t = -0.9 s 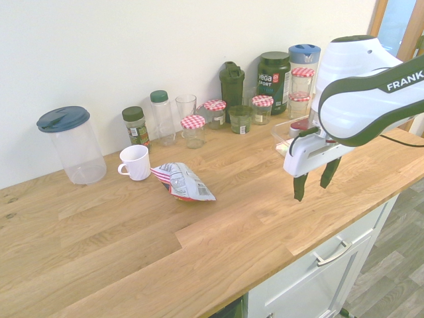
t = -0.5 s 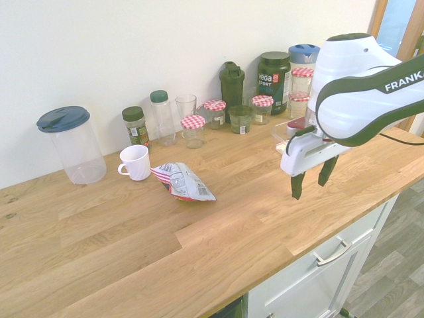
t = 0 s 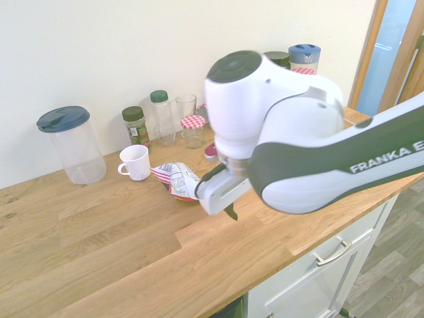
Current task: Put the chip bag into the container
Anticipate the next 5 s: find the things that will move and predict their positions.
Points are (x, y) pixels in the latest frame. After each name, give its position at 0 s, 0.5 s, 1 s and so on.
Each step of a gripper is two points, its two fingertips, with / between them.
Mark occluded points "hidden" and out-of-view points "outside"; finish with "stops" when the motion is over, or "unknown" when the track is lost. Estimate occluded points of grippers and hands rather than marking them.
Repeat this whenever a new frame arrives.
chip bag: (183, 182) hidden hidden (185, 181) (189, 177) (189, 167) (219, 119) (280, 98) (315, 115) (309, 127) (308, 127)
robot gripper: (237, 220)/(260, 200) (186, 213)/(209, 188) (177, 202)/(198, 177) (177, 192)/(194, 170) (186, 185)/(195, 173) (188, 170)/(193, 164) (220, 119)/(224, 114) (284, 98)/(288, 94) (321, 116)/(324, 113) (315, 129)/(319, 127) (314, 131)/(319, 128)

